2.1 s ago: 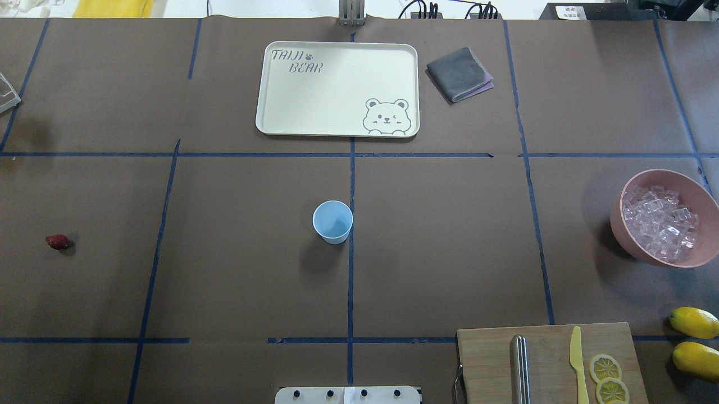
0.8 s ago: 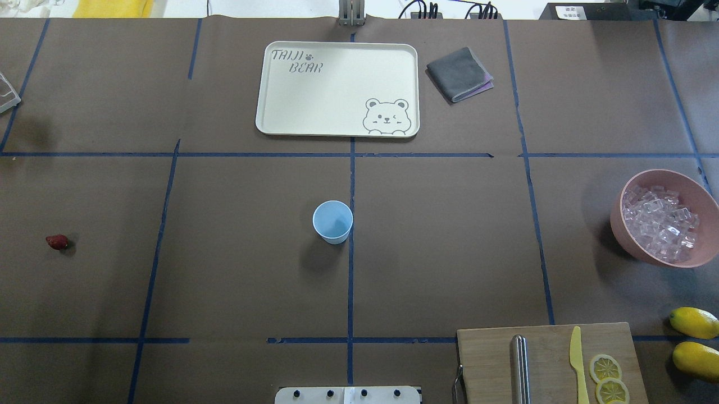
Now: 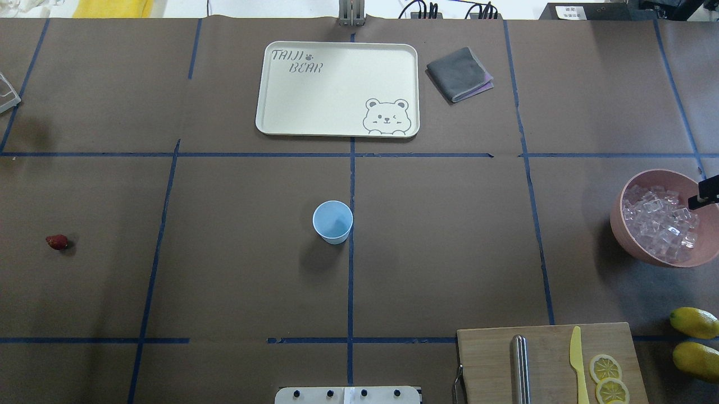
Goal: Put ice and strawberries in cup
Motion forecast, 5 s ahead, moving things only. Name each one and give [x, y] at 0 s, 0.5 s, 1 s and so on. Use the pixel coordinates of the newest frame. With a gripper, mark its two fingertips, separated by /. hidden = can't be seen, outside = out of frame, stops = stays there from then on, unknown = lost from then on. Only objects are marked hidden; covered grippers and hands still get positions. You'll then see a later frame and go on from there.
robot's right gripper: [690, 205]/outside [667, 214]/[709, 234] [658, 222]/[698, 241] [650, 216]/[688, 234] [651, 217]/[688, 234] [651, 218]/[688, 236] [650, 221]/[686, 238] [651, 224]/[684, 239] [653, 226]/[683, 240] [661, 232]/[673, 238] [661, 230]/[673, 236]

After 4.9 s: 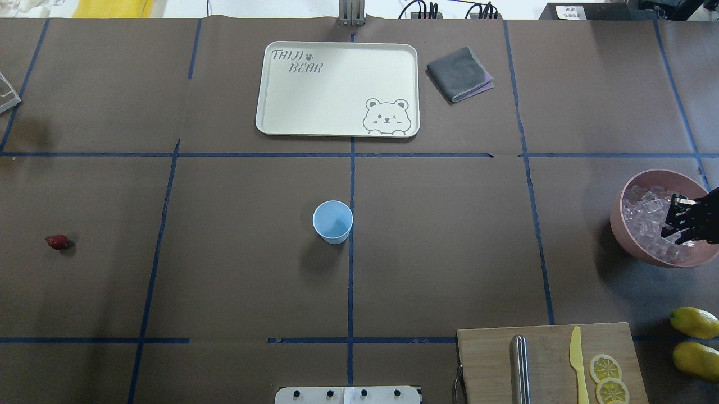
clear ice cube: [671, 238] [629, 212] [480, 183] [366, 175] [341, 197] [331, 218] [330, 228] stops
robot's right gripper: [663, 233]/[674, 239] [636, 208]/[647, 214] [468, 178]/[478, 186] [356, 173]/[366, 182] [325, 197]/[335, 204] [325, 207]/[340, 218] [342, 179]/[369, 200] [480, 131]/[513, 152] [583, 138]/[616, 155] [624, 160]/[653, 183] [639, 161]/[671, 196]

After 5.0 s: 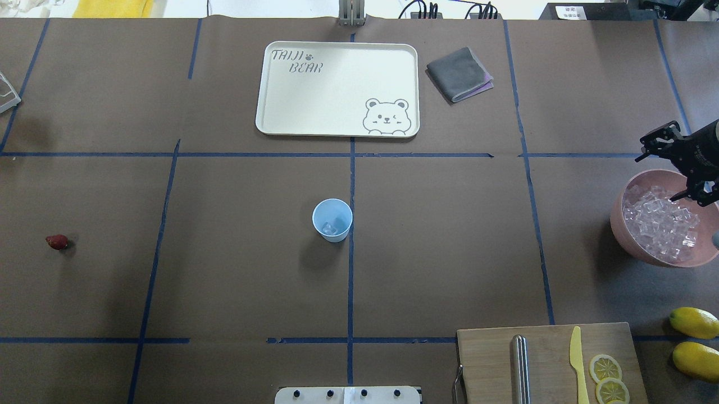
clear ice cube: [652, 210] [652, 210] [652, 210] [652, 210] [652, 210] [652, 210] [652, 210] [647, 205] [629, 195] [508, 208] [389, 218]
robot's right gripper: [639, 161]/[671, 196] [634, 171]/[667, 205] [636, 182]/[665, 211] [642, 188]/[668, 215] [641, 195]/[667, 220] [642, 199]/[665, 222] [646, 205]/[658, 217] [643, 202]/[651, 210] [613, 187]/[622, 196] [498, 205]/[508, 212] [369, 220]/[380, 226]

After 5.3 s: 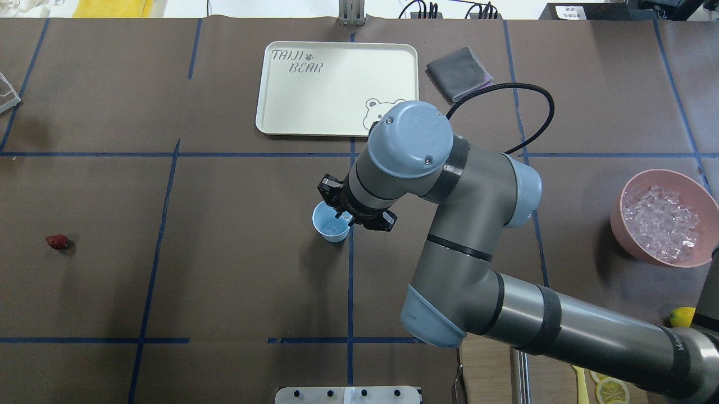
robot's right gripper: [341, 215]/[351, 221] [324, 212]/[334, 218] [315, 206]/[343, 223] [336, 187]/[375, 213] [431, 163]/[472, 187] [530, 167]/[575, 177] [614, 180]/[658, 172] [651, 204]/[692, 190] [660, 213]/[698, 202] [662, 216]/[699, 206] [663, 217]/[697, 208]

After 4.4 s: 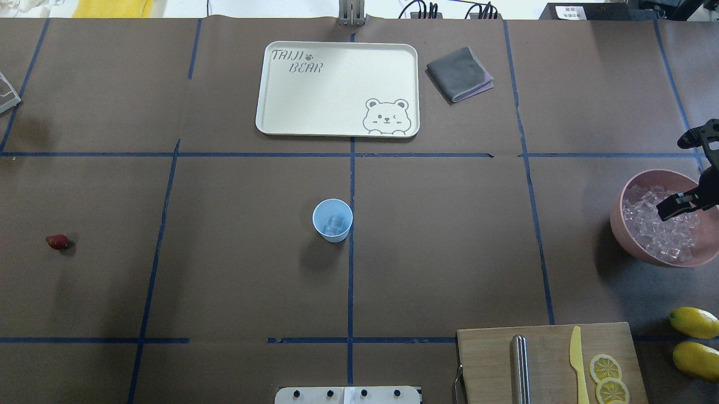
clear ice cube: [675, 218] [675, 218] [675, 218] [675, 218] [675, 217] [658, 201] [575, 178] [453, 185] [380, 210] [344, 216] [329, 213]
robot's right gripper: [662, 216]/[699, 206] [663, 217]/[698, 208] [665, 217]/[694, 209] [669, 217]/[691, 212] [672, 216]/[683, 213] [655, 196]/[666, 194] [573, 165]/[584, 167] [444, 182]/[455, 187] [366, 205]/[376, 210] [336, 213]/[346, 218] [329, 210]/[339, 215]

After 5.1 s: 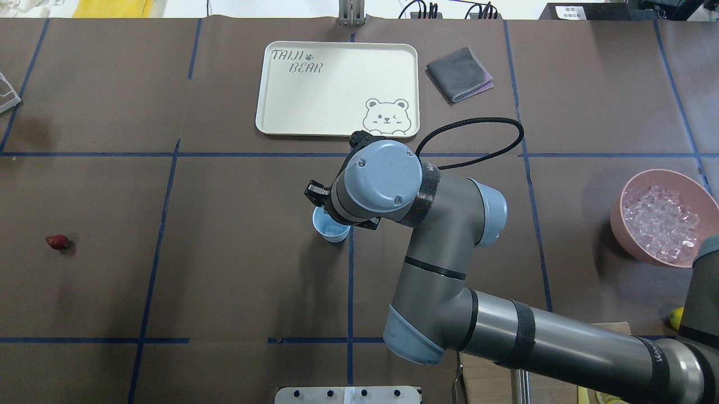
clear ice cube: [328, 212] [333, 227] stops
red strawberry: [57, 241] [57, 241] [57, 241] [57, 241] [57, 241] [57, 241] [57, 241] [57, 241] hidden hidden [122, 212]
robot's left gripper: outside outside outside outside outside/[30, 237] [21, 241]/[65, 243] [37, 242]/[79, 245] [40, 246]/[79, 249] [57, 248]/[72, 249] [88, 237]/[102, 238] [210, 218]/[224, 215]
robot's right gripper: [328, 209]/[338, 214] [318, 203]/[348, 219] [361, 178]/[397, 197] [509, 149]/[548, 162] [622, 143]/[666, 149] [668, 141]/[712, 143] [669, 140]/[713, 142] [669, 139]/[712, 141] [668, 139]/[712, 140] [672, 141]/[716, 142] [677, 145]/outside

